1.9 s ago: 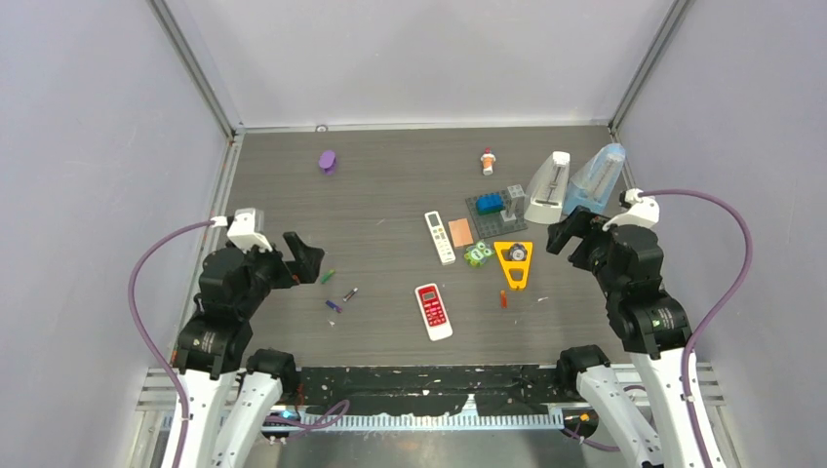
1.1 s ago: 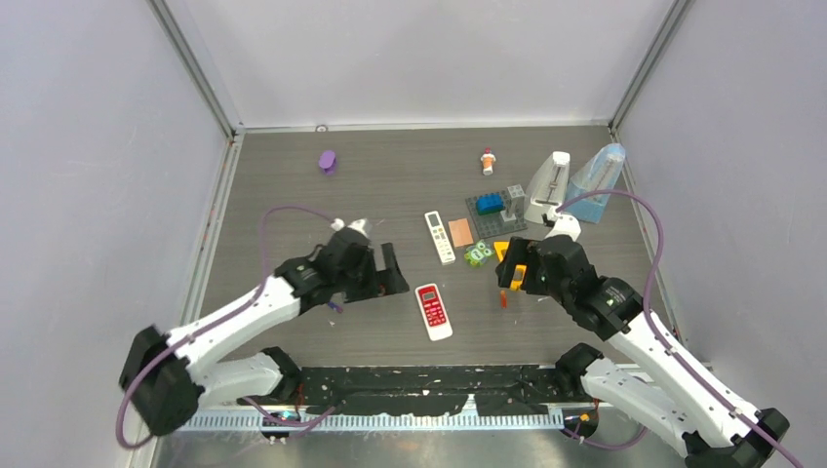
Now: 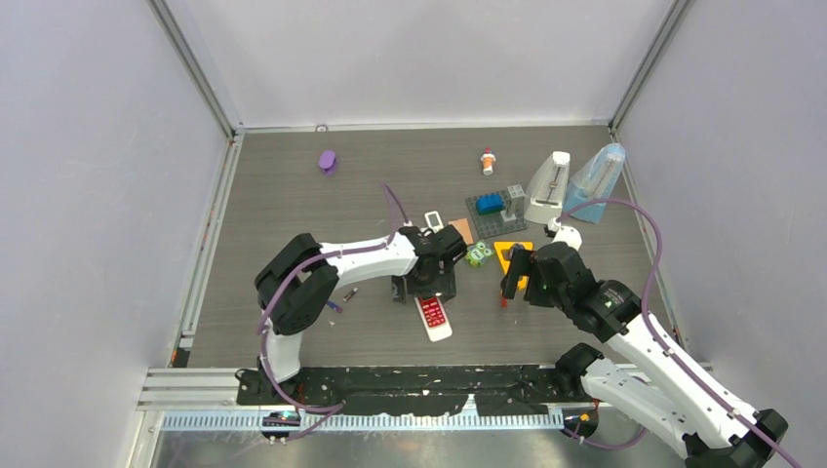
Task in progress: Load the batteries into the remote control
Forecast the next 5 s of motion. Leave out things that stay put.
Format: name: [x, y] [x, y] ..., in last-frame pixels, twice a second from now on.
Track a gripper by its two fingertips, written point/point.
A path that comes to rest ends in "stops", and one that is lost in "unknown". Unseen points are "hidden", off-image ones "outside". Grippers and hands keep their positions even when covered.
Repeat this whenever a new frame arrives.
red and white remote control: [433, 312] [425, 290] [418, 268] [408, 254] [404, 248] [399, 240] [386, 240] [383, 242] [386, 244] [386, 246] [388, 232]
robot's left gripper: [407, 301]/[444, 298] [413, 302]/[433, 300] [410, 270]/[430, 267] [401, 231]/[414, 232] [400, 225]/[408, 232] [394, 216]/[400, 223] [381, 215]/[398, 224] [368, 226]/[385, 224] [371, 240]/[389, 236] [382, 243]/[386, 241] [377, 224]/[380, 222]
robot's right gripper: [503, 284]/[542, 290] [502, 286]/[541, 292] [469, 276]/[500, 280] [409, 259]/[425, 253] [387, 263]/[392, 252] [388, 276]/[390, 264] [380, 273]/[392, 259] [384, 275]/[404, 256] [388, 273]/[406, 251] [387, 277]/[406, 254] [395, 252]/[424, 242]

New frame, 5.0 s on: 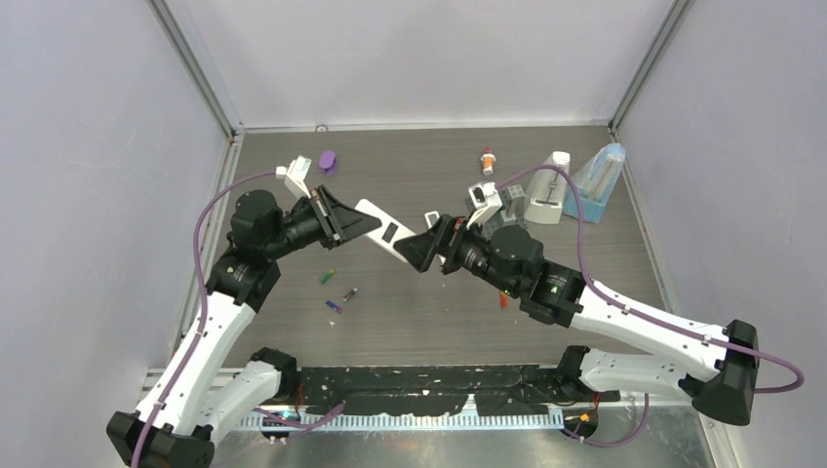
red and white remote control: [388, 230] [383, 225] [382, 225] [382, 226] [379, 225] [368, 220] [358, 219] [362, 238] [366, 258] [366, 267] [361, 237]
white battery cover: [407, 248] [405, 242] [405, 241] [406, 240] [404, 241] [387, 253] [371, 265] [361, 272] [350, 279] stops
robot's left gripper: [377, 222]/[379, 220] [374, 217]/[374, 215] [370, 215]/[369, 212] [369, 217]/[368, 214] [365, 216]/[365, 212] [354, 208]/[355, 204] [345, 212]/[348, 208] [340, 226]/[345, 224] [360, 246]/[364, 248] [366, 258]/[367, 261] [365, 234]/[367, 238]
robot's right gripper: [395, 244]/[422, 240] [391, 229]/[403, 234] [393, 227]/[395, 229] [396, 228]/[396, 230] [402, 227]/[402, 230] [398, 225]/[402, 231] [386, 228]/[390, 234] [383, 237]/[402, 242] [381, 276]/[394, 258] [379, 291]/[379, 287] [367, 261]/[367, 259]

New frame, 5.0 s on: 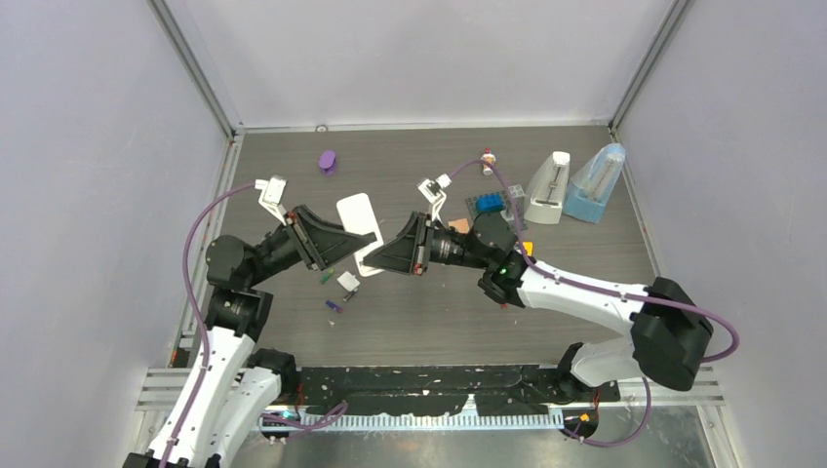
red and white remote control: [360, 234] [358, 231] [284, 233] [237, 252] [237, 254] [244, 255] [279, 251] [329, 252] [358, 254] [363, 254] [366, 255]
blue battery: [333, 306] [333, 306] [333, 306] hidden hidden hidden hidden hidden [359, 282] [355, 283] [351, 283]
robot's left gripper: [365, 233]/[367, 237] [365, 227]/[365, 227] [289, 227]/[294, 225] [235, 247]/[241, 244] [238, 250]/[244, 246] [240, 250]/[246, 247] [285, 242]/[291, 240] [349, 242]/[353, 242] [366, 252]/[368, 252] [372, 254]/[373, 253] [373, 253]/[374, 252]
robot's right gripper: [365, 260]/[365, 259] [358, 258]/[359, 255] [339, 266]/[356, 261] [326, 308]/[340, 297] [326, 313]/[335, 303] [332, 306]/[333, 304] [359, 284]/[361, 283] [374, 257]/[375, 254] [361, 283]/[361, 280] [353, 282]/[353, 279] [351, 285]/[352, 282]

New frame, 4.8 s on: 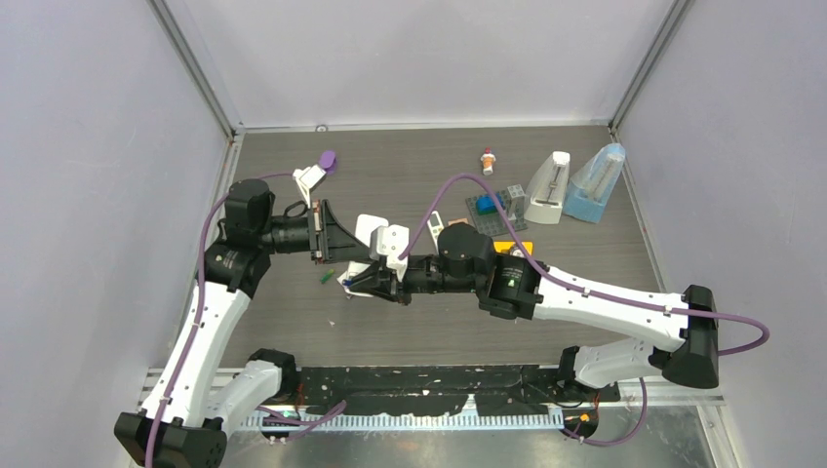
robot's right gripper: [351, 285]/[351, 282] [351, 285]/[351, 281] [352, 283]/[353, 280] [352, 284]/[353, 281] [353, 284]/[354, 281] [355, 282]/[356, 278] [357, 287]/[358, 281] [354, 290]/[356, 279] [351, 305]/[359, 269] [363, 269]/[387, 243] [363, 271]/[388, 268]

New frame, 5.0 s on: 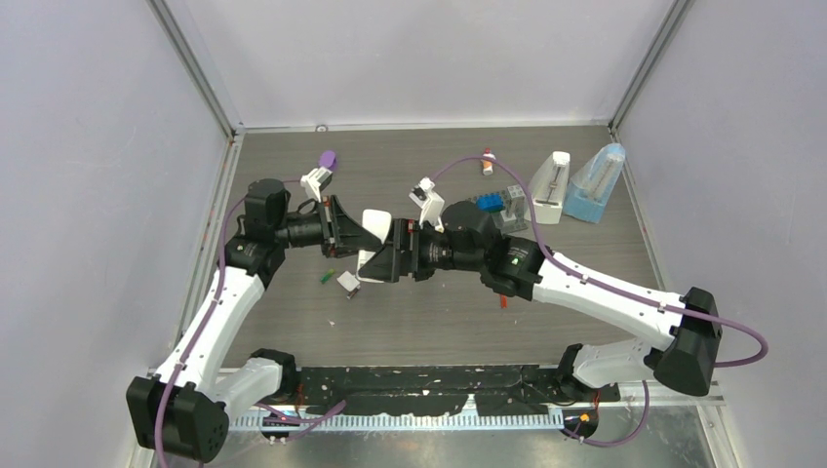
red and white remote control: [373, 246] [373, 246] [373, 247] [373, 247] [373, 246] [373, 244] [371, 242] [371, 242] [371, 242] [360, 235] [308, 237]
blue battery: hidden hidden hidden hidden hidden hidden hidden hidden [370, 271] [362, 266] [322, 264]
robot's left gripper: [379, 244]/[381, 241] [379, 244]/[380, 242] [379, 245]/[380, 242] [379, 245]/[380, 243] [379, 245]/[380, 243] [379, 243]/[380, 241] [377, 239]/[378, 238] [378, 239]/[378, 238] [378, 239]/[379, 238] [370, 232]/[371, 231] [306, 230]/[311, 228]
robot's right gripper: [362, 272]/[386, 269] [353, 270]/[377, 271] [356, 273]/[372, 273] [359, 273]/[372, 274] [355, 274]/[373, 275] [363, 271]/[378, 273] [363, 269]/[373, 271] [365, 273]/[370, 274] [362, 269]/[376, 272] [382, 261]/[400, 260] [376, 270]/[398, 267]

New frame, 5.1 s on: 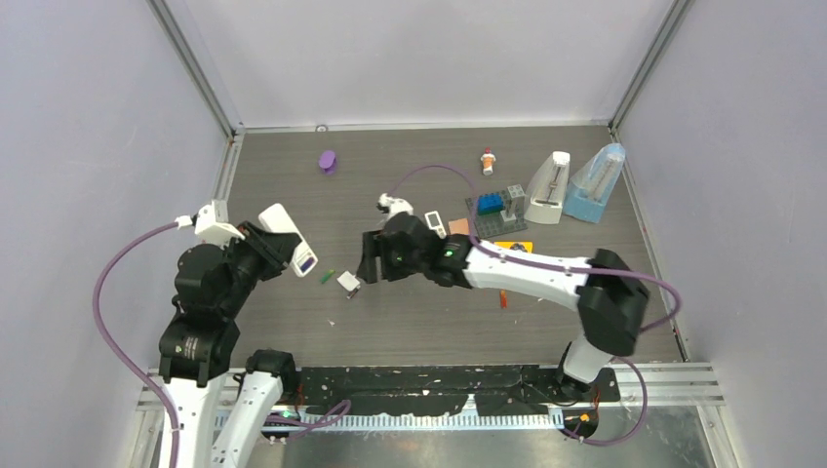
red and white remote control: [288, 239] [269, 248] [269, 250] [270, 251] [270, 252] [268, 252] [269, 252] [296, 250] [349, 249] [366, 256] [382, 263]
blue battery: [306, 264] [290, 271] [289, 272] [289, 273] [291, 275] [288, 275] [290, 275] [312, 275] [350, 273] hidden hidden
robot's left gripper: [291, 235]/[296, 233] [271, 244]/[276, 241] [271, 246]/[277, 243] [271, 246]/[277, 243] [272, 248]/[277, 245] [270, 248]/[275, 245] [270, 248]/[276, 245] [291, 245]/[296, 243] [370, 258]/[372, 256] [397, 260]/[398, 259] [398, 265]/[399, 263]
robot's right gripper: [359, 274]/[384, 268] [347, 284]/[372, 278] [352, 287]/[375, 284] [358, 284]/[373, 280] [351, 285]/[377, 268] [347, 301]/[362, 277] [361, 295]/[363, 291] [382, 290]/[383, 288] [399, 286]/[400, 283] [403, 291]/[404, 289] [401, 294]/[401, 291]

